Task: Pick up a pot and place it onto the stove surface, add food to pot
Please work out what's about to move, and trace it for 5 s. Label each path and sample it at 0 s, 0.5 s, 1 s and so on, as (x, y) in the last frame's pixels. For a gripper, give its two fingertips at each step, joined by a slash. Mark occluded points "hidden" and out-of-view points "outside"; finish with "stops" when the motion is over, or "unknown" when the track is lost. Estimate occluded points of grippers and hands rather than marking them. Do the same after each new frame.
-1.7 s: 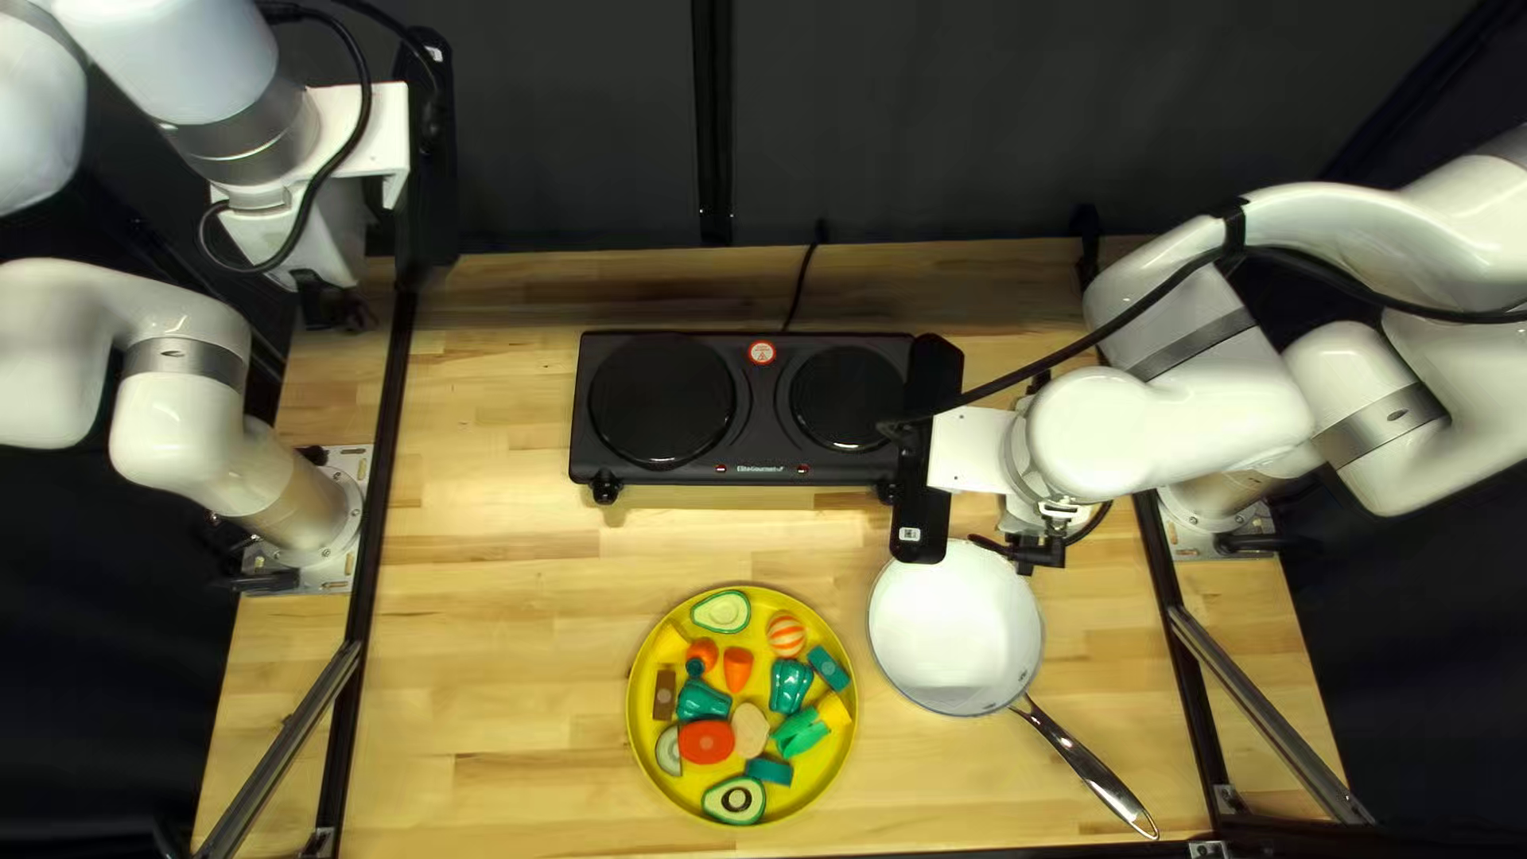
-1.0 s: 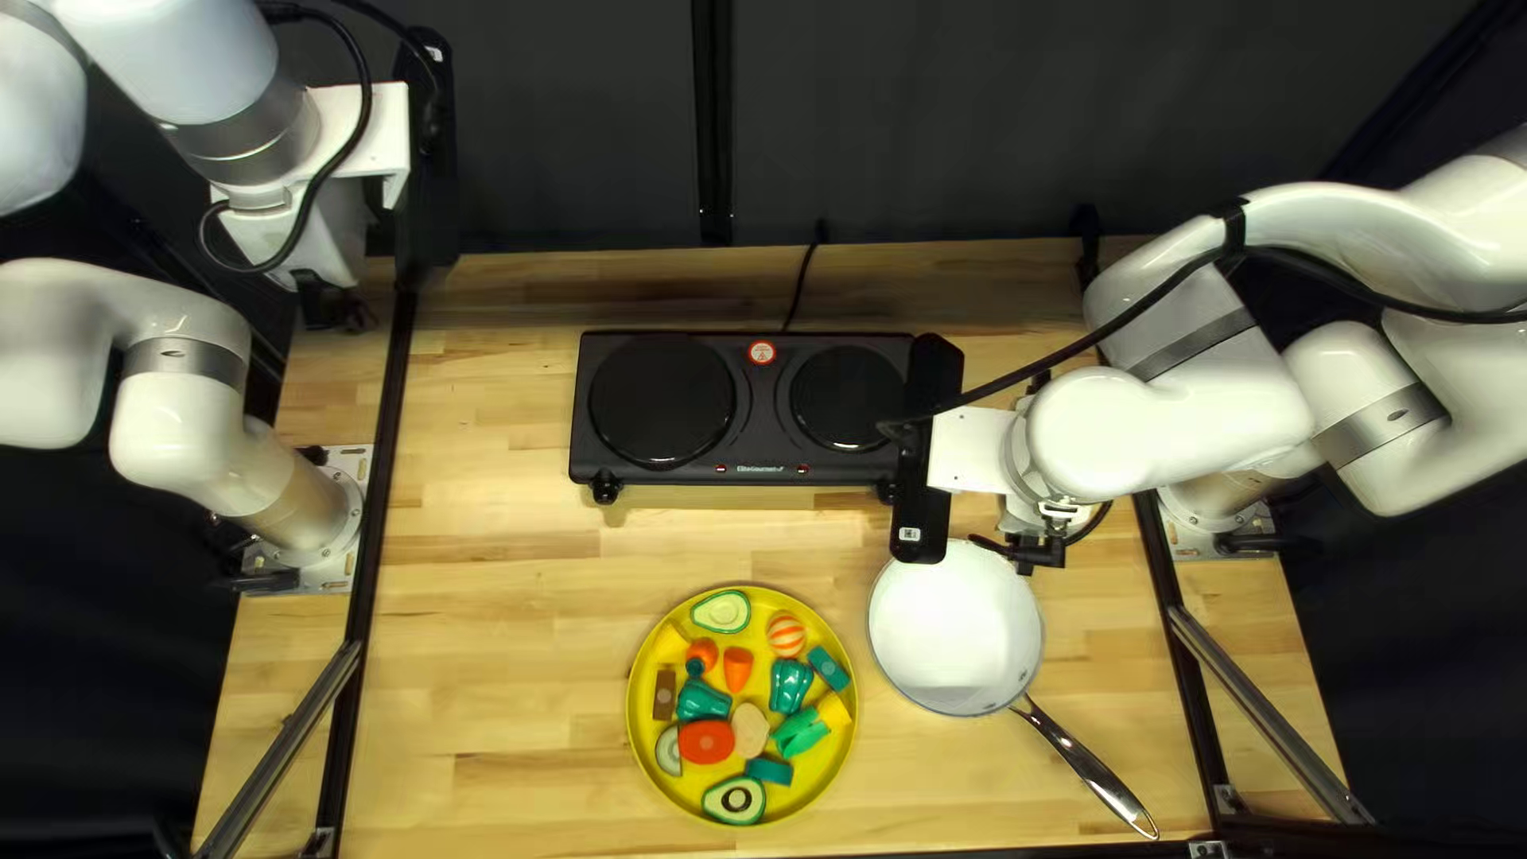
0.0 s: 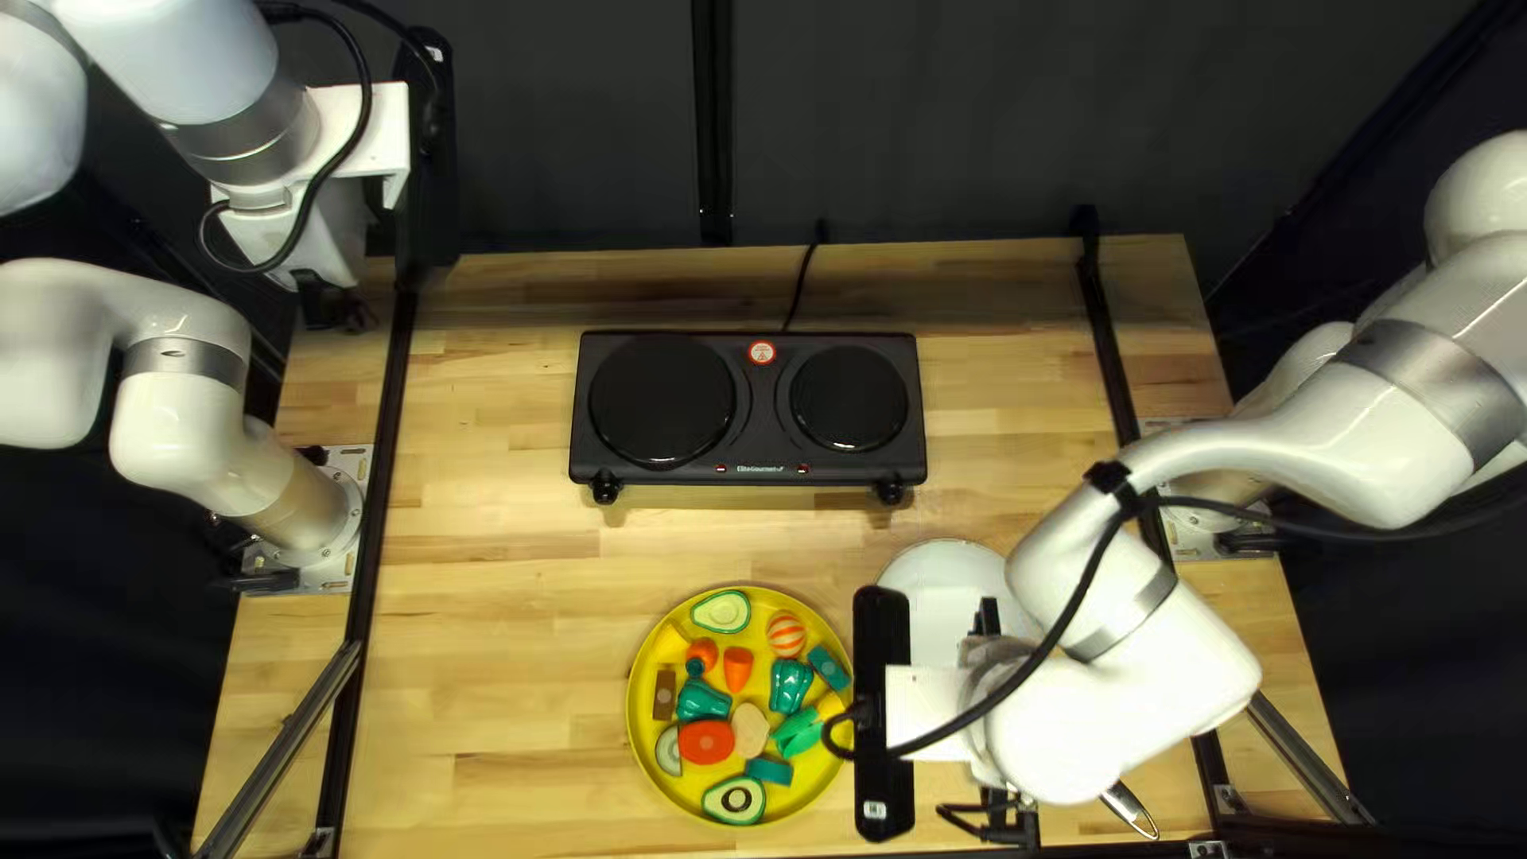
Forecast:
white saucepan with metal handle: (969, 644) (969, 644) (969, 644) (969, 644) (969, 644) (967, 635) (962, 618) (877, 570) (810, 536) (776, 488) (724, 417)
right gripper: (993, 780)/(985, 639) (979, 772)/(973, 641) (968, 766)/(966, 643) (962, 763)/(972, 646) (958, 736)/(966, 661) (961, 708)/(964, 688) (963, 701)/(964, 689) (884, 656)/(883, 645) (820, 622)/(818, 610) (782, 571)/(780, 559) (727, 495)/(725, 483)

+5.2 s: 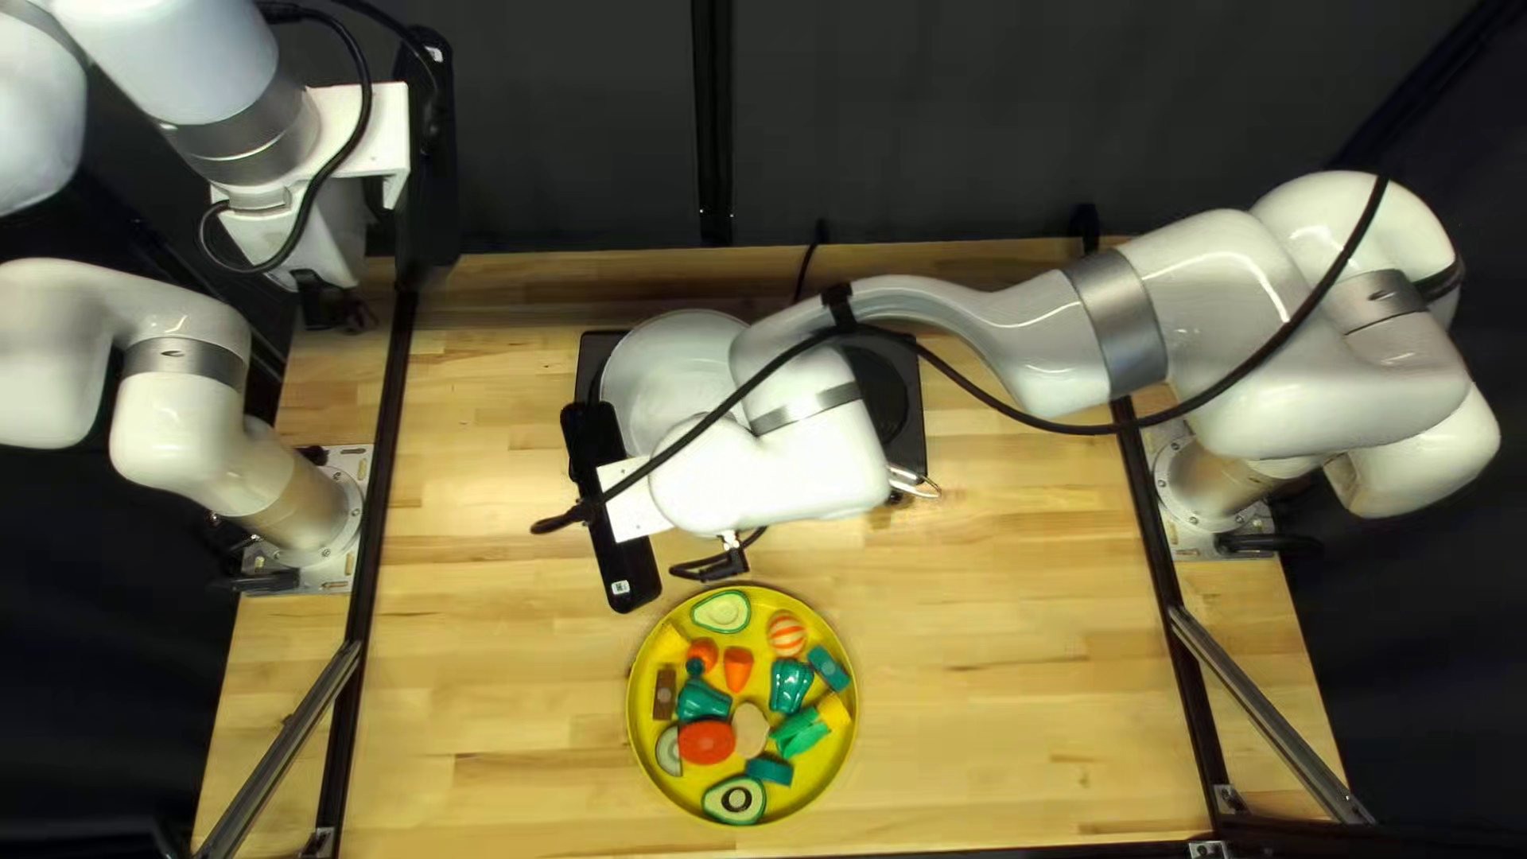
white saucepan with metal handle: (704, 403) (688, 394) (690, 391) (682, 386) (675, 383) stops
right gripper: (709, 480)/(706, 468) (695, 466)/(692, 454) (697, 463)/(694, 451) (687, 456)/(684, 444) (679, 451)/(676, 439) stops

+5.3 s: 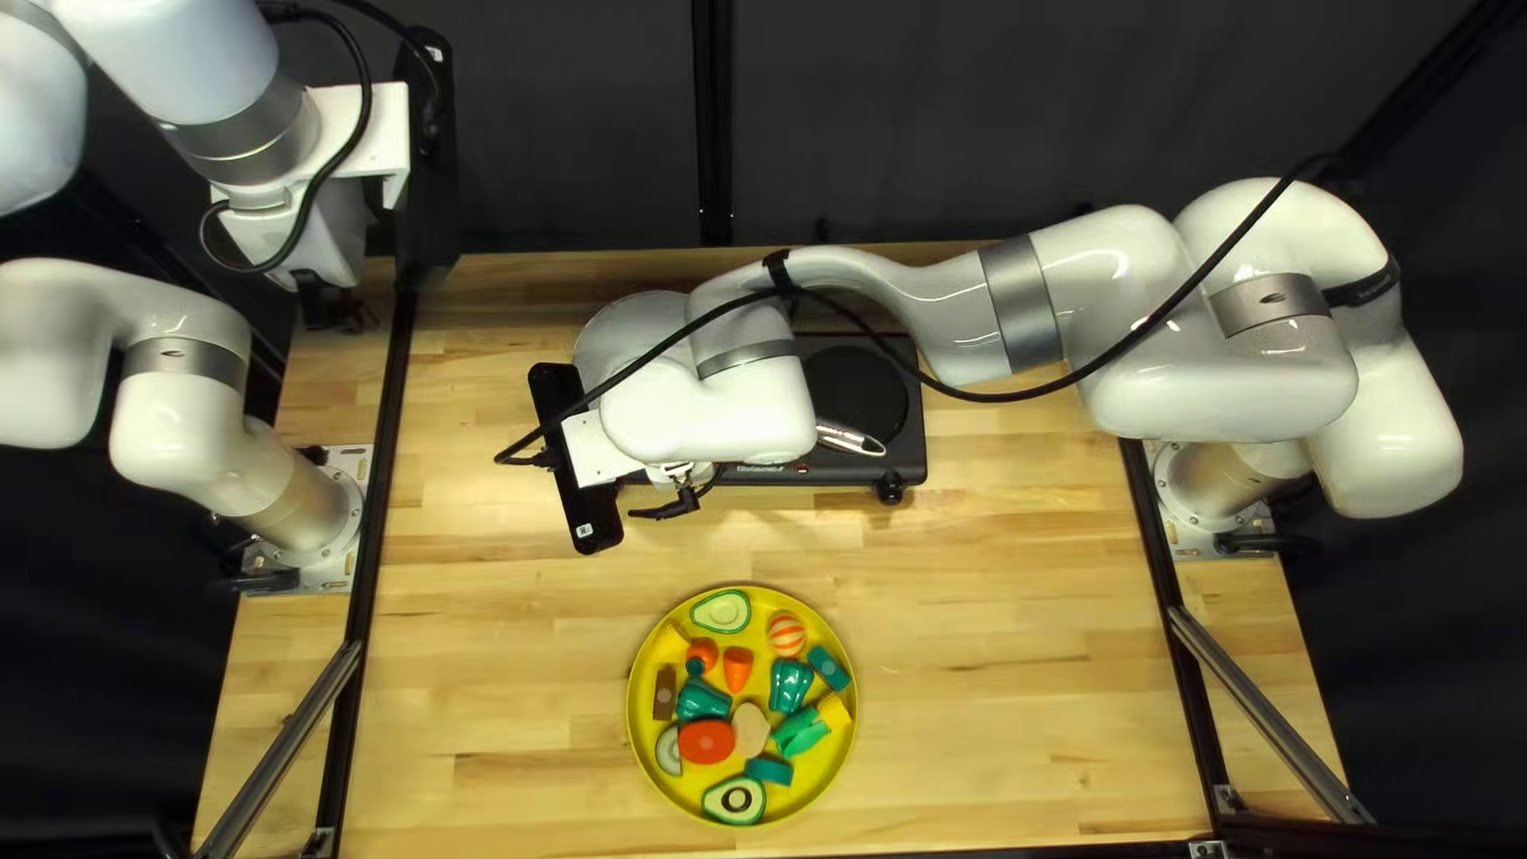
right gripper: (673, 444)/(671, 432) (673, 444)/(671, 432) (673, 443)/(671, 431) (673, 442)/(671, 430) (673, 441)/(671, 429) (678, 458)/(667, 415) (689, 486)/(660, 391) (692, 491)/(659, 379) (692, 508)/(655, 385) (731, 604)/(693, 478) (777, 708)/(739, 584)

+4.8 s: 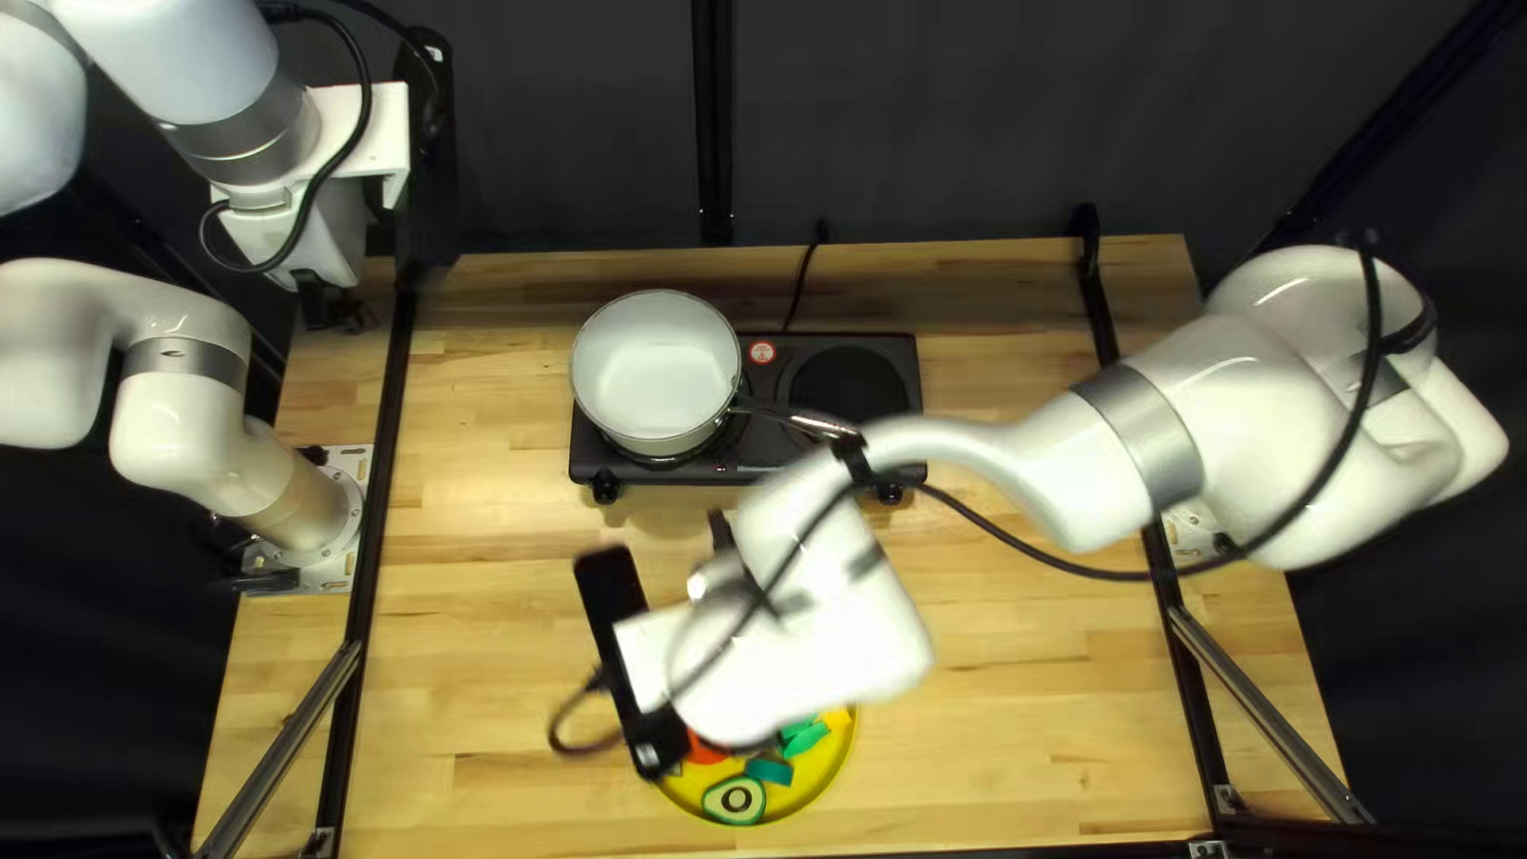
right gripper: (761, 671)/(723, 546) (788, 730)/(749, 608) (784, 764)/(750, 646) (763, 789)/(743, 673) (762, 779)/(756, 666) (759, 773)/(767, 663) (748, 775)/(764, 668) (738, 775)/(762, 672) (741, 773)/(767, 669) (740, 769)/(768, 658) (740, 784)/(770, 676)

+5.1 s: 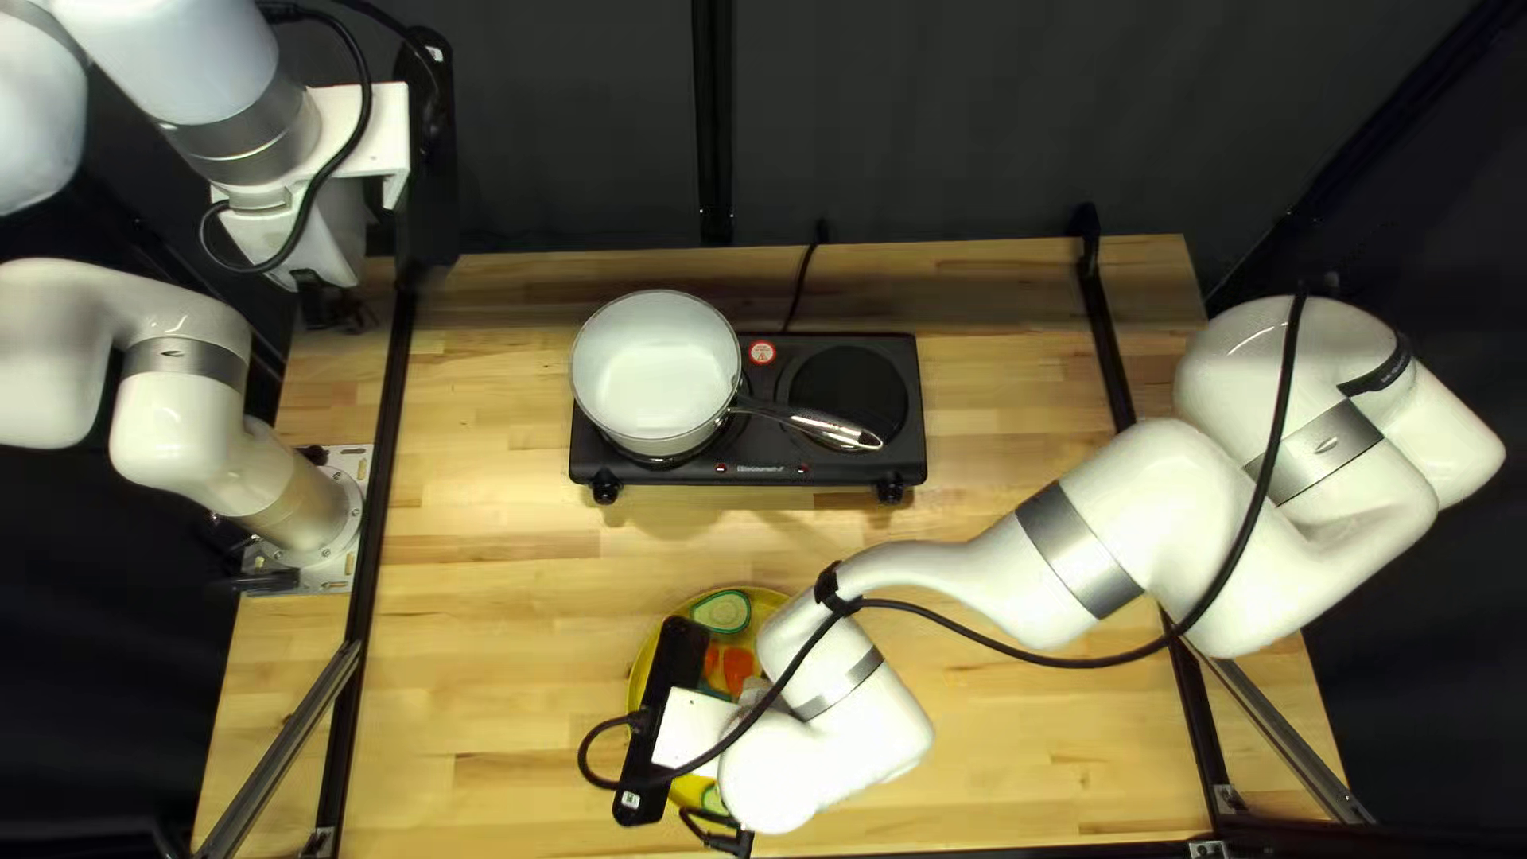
tan toy potato: hidden hidden hidden hidden hidden hidden hidden hidden (665, 381) (663, 393) (661, 418)
right gripper: (740, 787)/(771, 680) (747, 780)/(782, 678) (743, 769)/(777, 683) (740, 758)/(770, 692) (742, 749)/(763, 704) (744, 723)/(766, 678) (734, 607)/(754, 562) (694, 486)/(714, 442) (656, 402)/(675, 359) (653, 410)/(675, 361) (651, 435)/(690, 342)

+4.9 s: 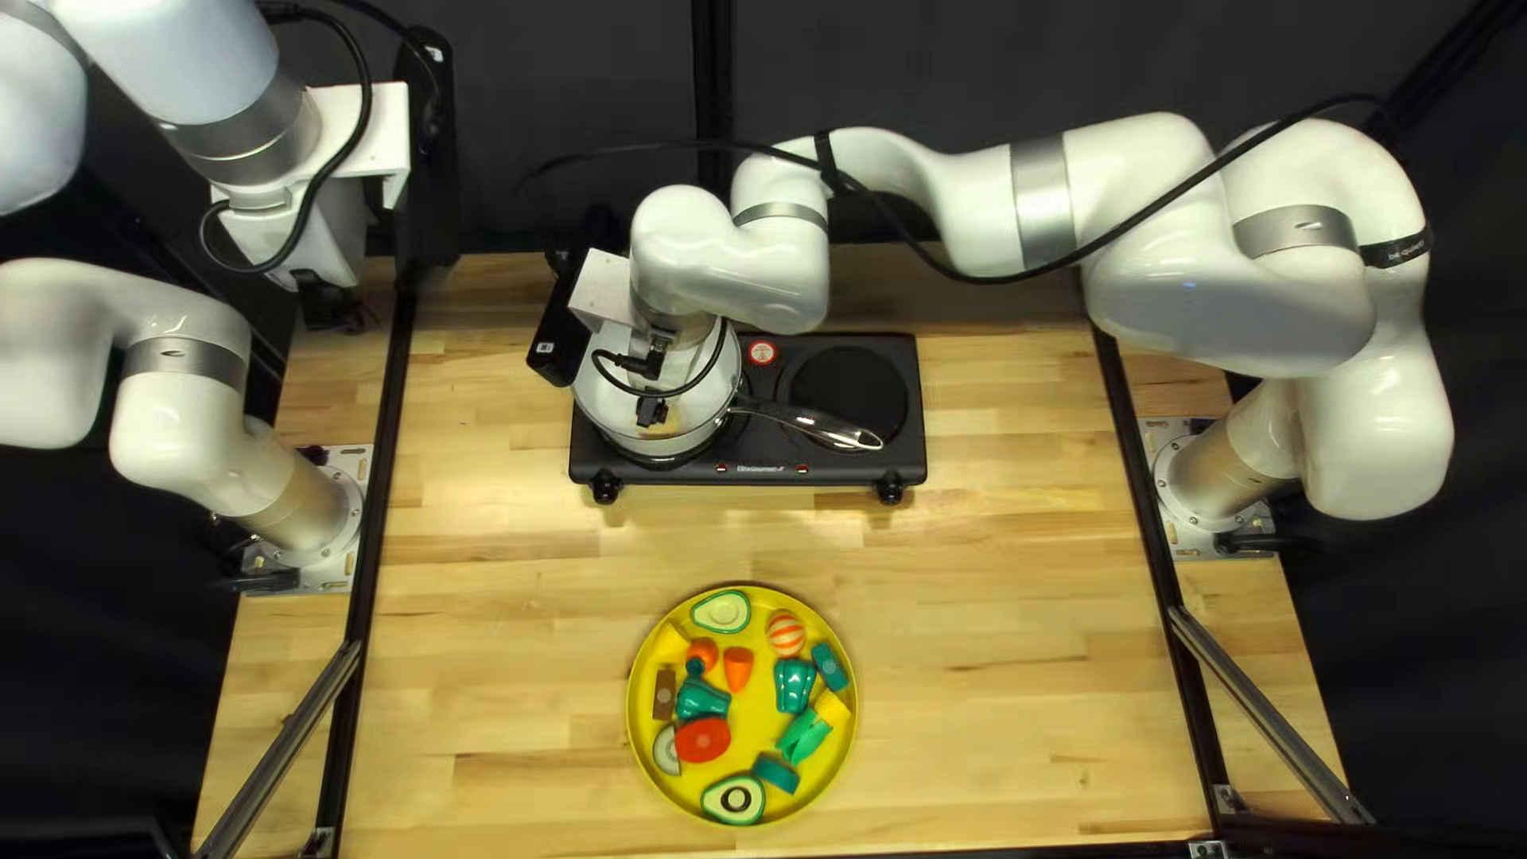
tan toy potato: (661, 418) hidden (660, 379) (655, 385) (657, 396) (651, 404) (644, 411) (636, 418) stops
right gripper: (647, 422)/(687, 334) (696, 541)/(722, 423) (795, 766)/(793, 635) (799, 836)/(796, 716) (789, 834)/(789, 721) (787, 830)/(794, 720) (784, 815)/(791, 716) (781, 800)/(788, 712) (777, 784)/(783, 717) (773, 768)/(778, 724) (775, 750)/(780, 711)

